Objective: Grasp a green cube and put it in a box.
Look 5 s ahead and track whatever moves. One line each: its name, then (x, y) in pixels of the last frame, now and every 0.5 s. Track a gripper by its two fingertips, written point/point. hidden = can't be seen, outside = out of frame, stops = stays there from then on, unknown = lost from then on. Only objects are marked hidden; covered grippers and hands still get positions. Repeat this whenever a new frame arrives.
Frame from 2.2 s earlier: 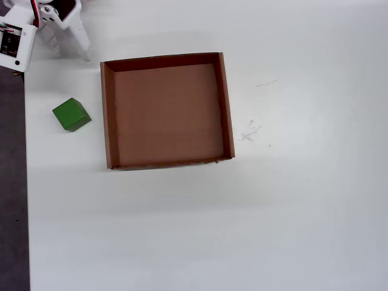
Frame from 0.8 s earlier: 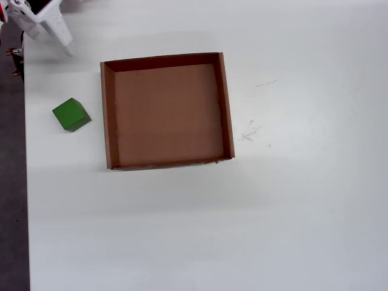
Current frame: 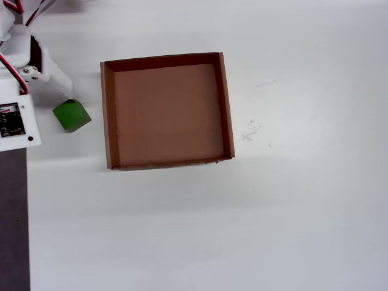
green cube: (72, 115) (72, 115) (72, 115) (72, 115) (70, 115) (68, 109) (71, 94) (97, 79) (117, 94) (128, 100) (138, 100)
gripper: (19, 116)/(44, 121) (26, 116)/(55, 115) (30, 129)/(59, 126) (47, 137)/(74, 132) (55, 139)/(65, 137) (53, 134)/(60, 132) (51, 117)/(59, 115) (93, 103)/(101, 100) (110, 123)/(117, 120) (117, 124)/(124, 120) (132, 128)/(139, 125)

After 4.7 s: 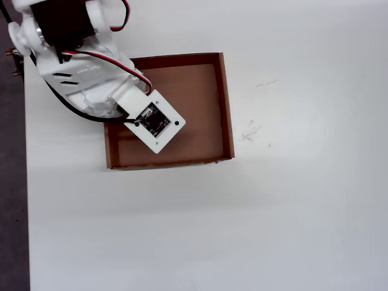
green cube: (132, 101) (142, 99) (143, 96) stops
gripper: (124, 125)/(131, 121) (133, 125)/(140, 121) (134, 117)/(141, 113) (124, 118)/(140, 111) (51, 78)/(72, 79) (52, 49)/(67, 56) (57, 48)/(70, 58) stops

